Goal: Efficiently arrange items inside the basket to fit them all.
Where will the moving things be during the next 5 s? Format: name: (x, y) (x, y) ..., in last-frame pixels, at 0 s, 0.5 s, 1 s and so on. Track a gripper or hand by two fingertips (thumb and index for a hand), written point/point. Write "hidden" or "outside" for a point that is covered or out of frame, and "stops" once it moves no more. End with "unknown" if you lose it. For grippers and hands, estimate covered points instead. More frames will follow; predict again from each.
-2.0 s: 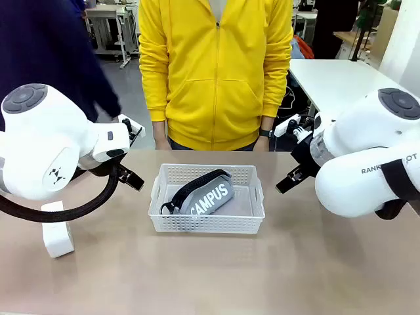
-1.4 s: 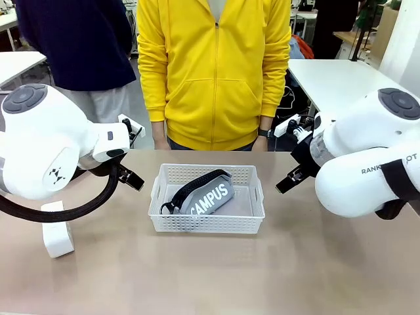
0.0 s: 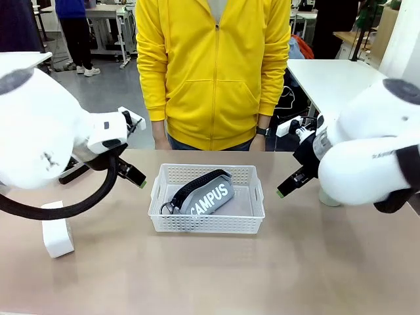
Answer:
grey CAMPUS pencil case: (203, 195) (203, 195) (203, 195) (202, 195) (214, 183) (235, 190) (240, 193) stops
hand on the left: (172, 155)/(166, 163) (175, 150)/(169, 156) (188, 130)/(192, 138) (191, 175)/(173, 189) (214, 170)/(194, 190) (241, 185)/(231, 208) (230, 161)/(225, 176) (190, 153)/(185, 164) (145, 152)/(139, 161) stops
hand on the right: (249, 154)/(253, 163) (247, 150)/(251, 157) (240, 129)/(243, 136) (224, 156)/(228, 166) (220, 150)/(226, 161) (231, 154)/(242, 165) (242, 143)/(244, 152) (240, 146)/(242, 154) (234, 153)/(240, 161) (231, 154)/(236, 161) (235, 154)/(240, 163)
robot's left gripper: (141, 183)/(119, 170) (102, 150)/(82, 157) outside outside/(6, 165) (10, 125)/(16, 159) (8, 126)/(14, 161) (8, 126)/(14, 161) (8, 126)/(14, 161) (11, 129)/(15, 163) (51, 162)/(21, 182) (66, 176)/(29, 186)
robot's right gripper: (302, 181)/(279, 194) (326, 159)/(302, 145) outside outside outside stops

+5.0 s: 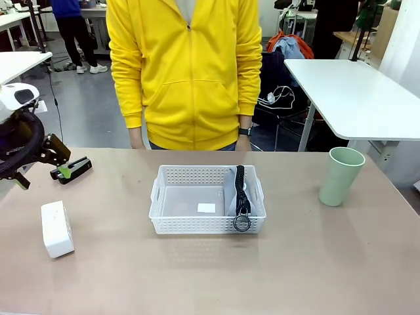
hand on the left: (146, 154)/(140, 162) (171, 154)/(164, 163) (174, 154)/(168, 162) (178, 153)/(172, 161) (180, 152)/(174, 160) (176, 150)/(170, 159) (173, 150)/(167, 159) stops
hand on the right: (235, 154)/(240, 163) (248, 155)/(253, 163) (251, 154)/(256, 163) (254, 153)/(259, 162) (255, 153)/(260, 161) (250, 153)/(255, 161) stops
robot's left gripper: (66, 176)/(29, 186) (67, 187)/(27, 191) (72, 201)/(31, 207) (73, 209)/(32, 216) (63, 214)/(19, 227) (66, 206)/(24, 223) (69, 208)/(27, 223) (74, 213)/(34, 226) (79, 231)/(38, 244) (75, 233)/(44, 243) (70, 233)/(52, 239)

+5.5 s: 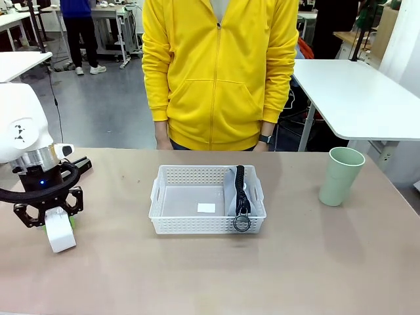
white power strip: (58, 224) (52, 212) (29, 178) (18, 161) (27, 164) (144, 171) (183, 174) (190, 192) (190, 199) stops
robot's left gripper: (71, 228)/(50, 235) (70, 215)/(48, 222) (38, 179)/(15, 186) (20, 169)/(1, 175) (38, 168)/(20, 173) (161, 179)/(147, 177) (189, 182)/(178, 176) (195, 199)/(184, 192) (195, 212)/(184, 204) (198, 212)/(181, 201) (201, 199)/(180, 187)

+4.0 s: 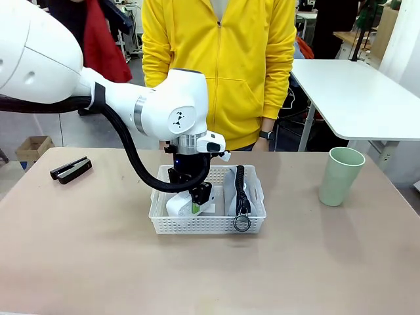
white power strip: (190, 199) (191, 200) (191, 201) (191, 201) (196, 199) (205, 198) (220, 198) stops
hand on the left: (176, 154)/(170, 162) (176, 154)/(170, 162) (176, 154)/(170, 162) (177, 146)/(172, 152) (185, 173)/(179, 186) (193, 190)/(187, 209) (194, 167)/(192, 183) (163, 146)/(158, 152) (154, 152)/(149, 160) stops
hand on the right: (252, 155)/(257, 163) (252, 155)/(257, 163) (252, 155)/(257, 163) (241, 145)/(243, 150) (213, 152)/(217, 166) (194, 155)/(199, 175) (214, 144)/(217, 159) (243, 148)/(248, 154) (241, 153)/(247, 161) stops
robot's left gripper: (195, 212)/(184, 204) (198, 212)/(181, 201) (201, 199)/(180, 187) (152, 137)/(127, 146) (40, 119)/(35, 155) (3, 129)/(11, 166) (7, 124)/(14, 162) (6, 124)/(13, 162) (34, 120)/(32, 154) (66, 155)/(39, 164) (56, 176)/(22, 177)

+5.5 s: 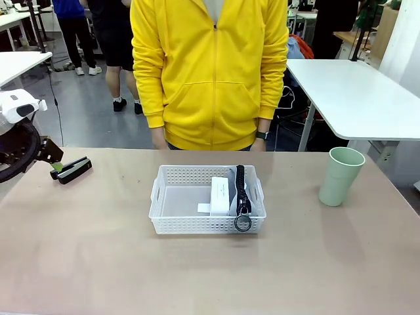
black stapler: (72, 170) (72, 170) (72, 170) (72, 170) (72, 170) (71, 170) (71, 170) (71, 170) (71, 170) (69, 168) (63, 167)
hand on the left: (169, 154)/(163, 163) (178, 154)/(172, 162) stops
robot's left gripper: (58, 170)/(25, 170) (60, 161)/(32, 159) (76, 155)/(50, 153) (74, 158)/(56, 152) (70, 165)/(64, 155) (74, 167)/(68, 157) (78, 172)/(69, 160) (76, 175)/(65, 163) (75, 175)/(69, 168) (75, 174)/(69, 168) (72, 174)/(66, 170)

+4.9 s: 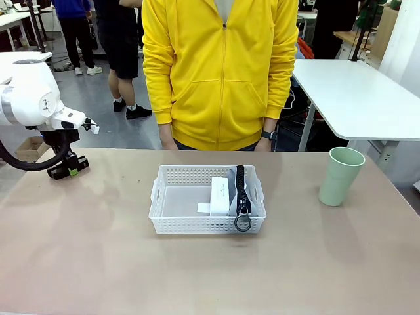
black stapler: (68, 167) (42, 165) (31, 171) (68, 176) (130, 178) (183, 184) (191, 193) (184, 190) (181, 202) (186, 207) (186, 207)
robot's left gripper: (73, 174)/(68, 169) (52, 164)/(47, 162) (40, 181)/(36, 177) (42, 181)/(39, 176) (129, 161)/(123, 162) (199, 182)/(188, 184) (204, 195)/(193, 195) (195, 196)/(185, 191) (191, 207)/(181, 201) (199, 214)/(182, 204) (202, 213)/(182, 201)

